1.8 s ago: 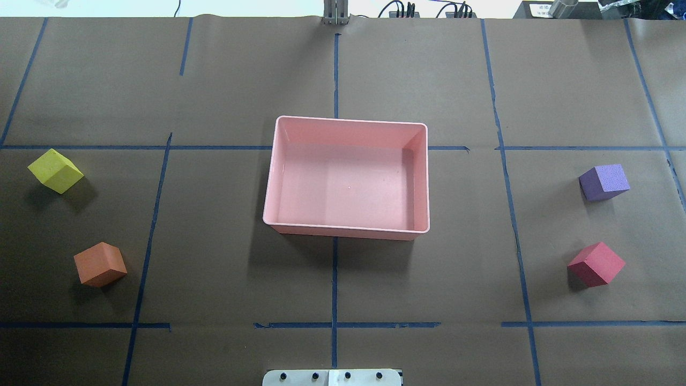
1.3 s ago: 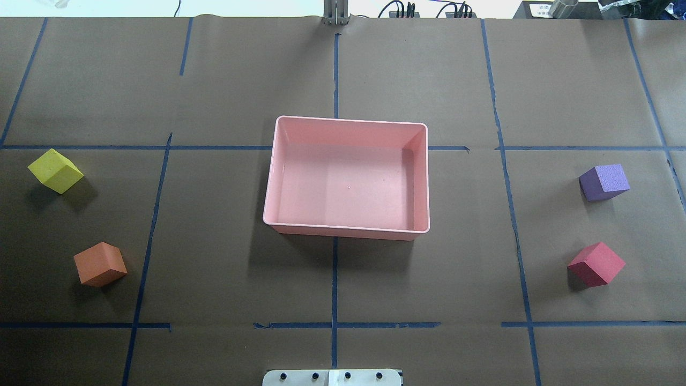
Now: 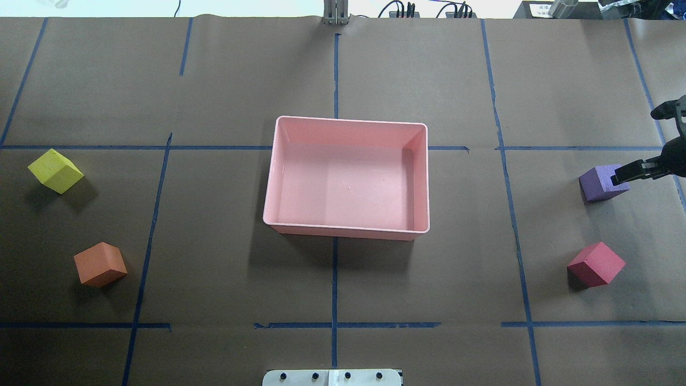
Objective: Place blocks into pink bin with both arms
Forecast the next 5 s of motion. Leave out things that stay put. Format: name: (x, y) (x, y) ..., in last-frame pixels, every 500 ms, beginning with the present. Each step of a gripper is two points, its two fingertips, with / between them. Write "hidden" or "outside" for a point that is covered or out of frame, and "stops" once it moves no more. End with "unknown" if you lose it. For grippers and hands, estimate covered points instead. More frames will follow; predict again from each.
purple block: (603, 182) (603, 182) (603, 182) (603, 182) (597, 177) (544, 147) (480, 132) (391, 158) (388, 163) (390, 167) (392, 170)
robot's left gripper: outside outside outside outside outside outside outside outside outside outside (0, 135)/(26, 156)
robot's right gripper: (613, 180)/(650, 174) (600, 180)/(636, 173) (595, 183)/(630, 176) (589, 191)/(623, 183) (584, 186)/(607, 180) (551, 151)/(575, 148) (452, 130)/(480, 133) (373, 156)/(402, 162) (366, 149)/(410, 158) (441, 122)/(485, 123) (573, 109)/(614, 99)

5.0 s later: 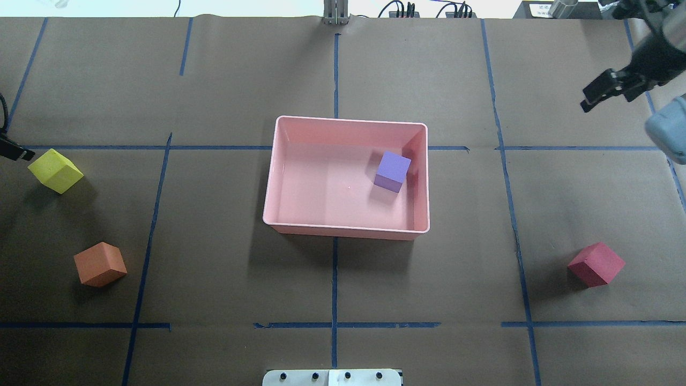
yellow block: (56, 170) (56, 170) (59, 169) (70, 165) (81, 161) (152, 129) (252, 154) (296, 192) (299, 210) stops
robot's left gripper: (4, 136)/(31, 157) (39, 155)/(65, 173) (49, 164)/(72, 181) (58, 172)/(77, 186) (76, 158)/(94, 170) (135, 115)/(161, 122) (252, 152)/(284, 155) (286, 174)/(327, 177) (282, 175)/(327, 179) stops
robot's right gripper: (582, 109)/(622, 99) (638, 117)/(676, 103) (643, 123)/(681, 108) (649, 132)/(685, 116) (652, 136)/outside (650, 136)/outside (622, 141)/(660, 130) (600, 175)/(635, 165) (587, 225)/(618, 207) (582, 255)/(612, 233) (580, 270)/(609, 248)

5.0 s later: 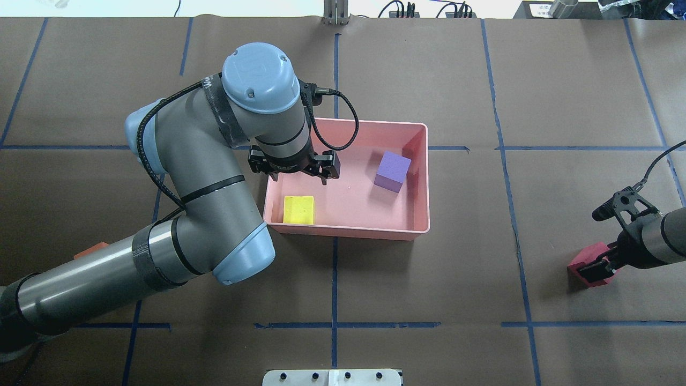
red block: (595, 264) (595, 264) (579, 247) (555, 220) (491, 182) (408, 200) (383, 202) stops
orange block: (100, 264) (100, 264) (100, 264) (100, 264) (100, 264) (100, 264) (100, 264) (100, 264) (103, 265) (109, 267) (123, 260)
robot's left gripper: (279, 176)/(323, 180) (235, 153)/(277, 164) (155, 130)/(190, 150) (89, 155)/(118, 181) (52, 182)/(78, 210) (54, 193)/(78, 221) (77, 220)/(96, 251) (88, 240)/(104, 273) (93, 253)/(108, 285) (102, 261)/(112, 285) (112, 256)/(122, 279)
robot's right gripper: (580, 271)/(609, 249) (585, 276)/(608, 259) (579, 271)/(601, 259) (539, 229)/(566, 227) (468, 183)/(502, 188) (407, 182)/(450, 194) (401, 183)/(452, 194) (409, 184)/(460, 195) (412, 185)/(463, 195) (415, 185)/(465, 195) (437, 171)/(488, 176)

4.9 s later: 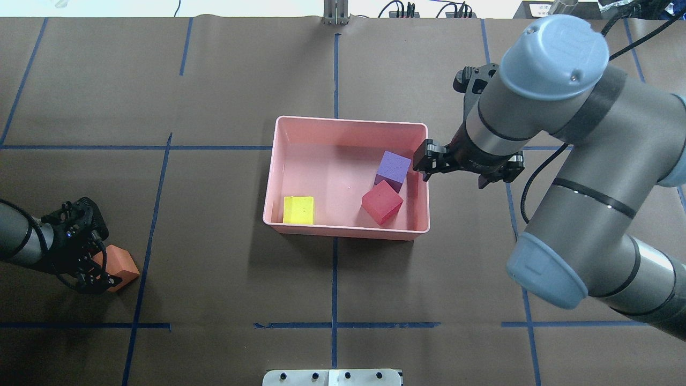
orange block: (114, 268) (149, 236) (192, 212) (249, 206) (306, 199) (346, 194) stops
robot's left gripper: (109, 259)/(119, 281) (131, 233)/(143, 254) (189, 195)/(208, 214) (258, 162)/(285, 174) (297, 147)/(337, 160) (266, 139)/(306, 156) (159, 104)/(191, 128) outside/(29, 121) outside outside outside
robot's right gripper: (427, 177)/(478, 183) (480, 161)/(530, 160) (570, 157)/(616, 146) (673, 165)/outside outside outside outside outside outside stops

